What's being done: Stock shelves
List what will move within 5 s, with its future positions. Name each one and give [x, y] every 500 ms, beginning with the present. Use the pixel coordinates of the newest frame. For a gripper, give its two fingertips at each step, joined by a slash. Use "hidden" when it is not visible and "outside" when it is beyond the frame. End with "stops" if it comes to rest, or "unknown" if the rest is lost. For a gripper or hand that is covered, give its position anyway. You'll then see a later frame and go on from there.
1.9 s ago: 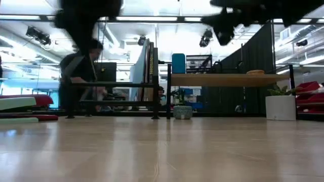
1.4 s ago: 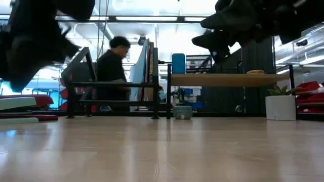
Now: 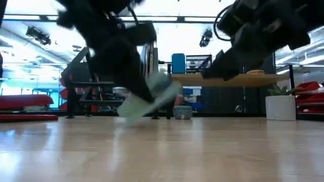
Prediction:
mint green stapler: [149, 99] [150, 104] [150, 108] [151, 113] [209, 101] [221, 103] [208, 110] [205, 110] stops
left gripper: [153, 102]/[148, 94] [148, 76]/[147, 66] [143, 49]/[146, 37] [138, 23]/[146, 9] [138, 12]/[143, 4] [140, 9]/[144, 3] [144, 10]/[147, 4] [136, 15]/[144, 8] [104, 42]/[113, 33] [57, 82]/[56, 77] [23, 107]/[30, 102]
right gripper: [202, 76]/[224, 80] [188, 85]/[205, 86] [173, 94]/[185, 92] [159, 102]/[165, 98] [210, 92]/[219, 89] [221, 96]/[230, 96] [208, 105]/[217, 108] [206, 98]/[219, 102] [200, 91]/[210, 94] [172, 95]/[176, 104] [172, 90]/[172, 107]

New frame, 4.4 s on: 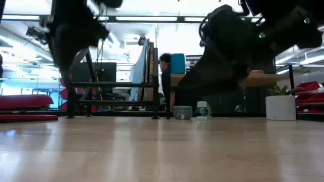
red stapler: [23, 108] [23, 108] [30, 109] [75, 103] [148, 96] [162, 110] [162, 110] [162, 110] [203, 99] [248, 91] [246, 101]
left gripper: [66, 77]/[63, 72] [20, 104]/[29, 98] [42, 113]/[46, 108] [101, 102]/[101, 98] [179, 86]/[164, 84] [198, 80]/[165, 74] [182, 33]/[191, 23] [160, 16]/[168, 7] outside outside outside
right gripper: [172, 96]/[177, 103] [172, 92]/[173, 109] [175, 74]/[173, 94] [200, 63]/[197, 77] [240, 79]/[248, 70] [247, 79]/[270, 67] [212, 66]/[230, 47] [190, 111]/[198, 98] [222, 111]/[223, 100] [262, 94]/[261, 85] [249, 107]/[251, 101]

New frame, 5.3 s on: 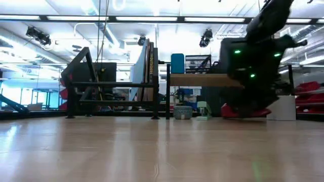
red stapler: [246, 108] [238, 109] stops
blue box: [178, 64] [178, 64] [178, 64] [178, 64] [178, 64] [178, 64] [178, 64] [180, 64] [182, 65] [197, 61] [224, 55]
left gripper: outside outside outside outside [154, 37]/[171, 39] [133, 33]/[148, 36] [111, 29]/[126, 33] [108, 27]/[123, 32] [109, 27]/[124, 31] [110, 27]/[125, 31] [111, 28]/[127, 30]
right gripper: [241, 114]/[245, 111] [237, 116]/[253, 109] [241, 84]/[254, 85] [238, 91]/[249, 93] [233, 110]/[243, 110] [213, 80]/[225, 80] [193, 50]/[206, 50] [179, 60]/[196, 56] [174, 70]/[192, 67] [197, 64]/[209, 61] [236, 52]/[239, 46]

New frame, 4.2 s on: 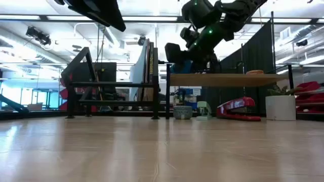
blue box: [182, 65] [209, 59] [236, 53] [251, 50] hidden hidden hidden hidden hidden hidden hidden
left gripper: [109, 27]/[124, 31] [110, 27]/[126, 30] [112, 28]/[128, 29] [122, 27]/[140, 27] [142, 26]/[162, 24] [157, 25]/[179, 21] [158, 26]/[179, 21] [158, 25]/[180, 21] [158, 26]/[181, 21] stops
right gripper: [175, 71]/[192, 70] [214, 59]/[222, 55] [254, 47]/[252, 40] [275, 40]/[268, 31] outside outside [257, 35]/[262, 30] [249, 53]/[252, 49] [249, 66]/[254, 62] [250, 74]/[254, 70] [251, 74]/[255, 71]

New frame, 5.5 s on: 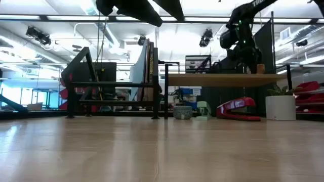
round orange-brown object: [256, 69] [241, 45] [253, 5] hidden hidden hidden hidden hidden hidden hidden hidden
gray marker: [204, 65] [204, 65] [204, 65] [204, 65] [204, 65] [204, 65] [204, 65] [204, 65] [204, 65] [204, 64] [205, 34]
left gripper: [160, 27]/[183, 21] [160, 27]/[183, 21] [160, 27]/[182, 21] [160, 25]/[182, 21] [160, 25]/[183, 20] [161, 24]/[183, 18] [161, 23]/[183, 16] [163, 23]/[185, 16] stops
right gripper: [254, 73]/[257, 68] [238, 50]/[245, 44] [247, 2]/[257, 0] outside outside outside [211, 15]/[221, 21] [206, 44]/[214, 48] [203, 56]/[210, 59] [204, 57]/[208, 58] [207, 22]/[210, 23]

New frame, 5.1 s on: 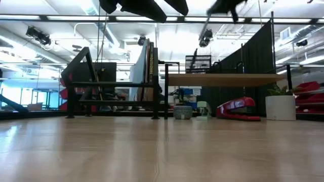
gray marker: [205, 26] [235, 7] [295, 77] [308, 115] [304, 121] stops
left gripper: [164, 23]/[187, 15] [165, 22]/[187, 15] [166, 21]/[189, 13] [167, 21]/[189, 14] [167, 21]/[189, 14] [186, 26]/[208, 20] [188, 31]/[208, 27] [184, 36]/[201, 34] [175, 36]/[192, 36] [166, 37]/[182, 38] [156, 37]/[172, 39]
right gripper: [208, 14]/[211, 15] [228, 1]/[233, 0] [267, 72]/[274, 67] [282, 106]/[290, 104] [238, 61]/[244, 57] [206, 45]/[211, 44] [213, 47]/[218, 45] [229, 50]/[233, 45] [233, 71]/[238, 67] [237, 93]/[244, 89] [241, 114]/[249, 111]

